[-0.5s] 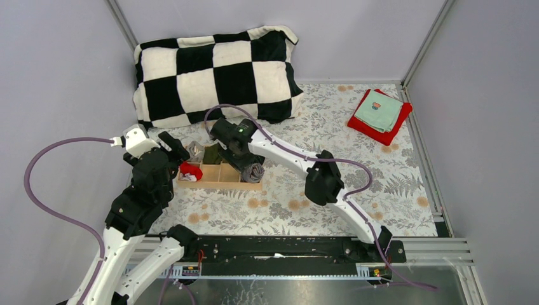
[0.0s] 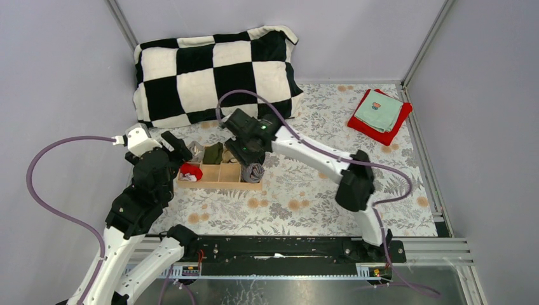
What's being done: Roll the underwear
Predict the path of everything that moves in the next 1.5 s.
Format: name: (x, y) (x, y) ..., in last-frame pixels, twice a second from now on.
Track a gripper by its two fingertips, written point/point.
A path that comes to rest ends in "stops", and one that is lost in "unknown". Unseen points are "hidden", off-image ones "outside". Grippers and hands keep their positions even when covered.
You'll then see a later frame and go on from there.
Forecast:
robot's left gripper: (159, 151)/(181, 140) (170, 154)/(195, 145) (168, 161)/(192, 154) (171, 163)/(195, 156)
robot's right gripper: (244, 164)/(253, 156) (299, 131)/(320, 133) (337, 143)/(361, 144) (353, 158)/(379, 158)

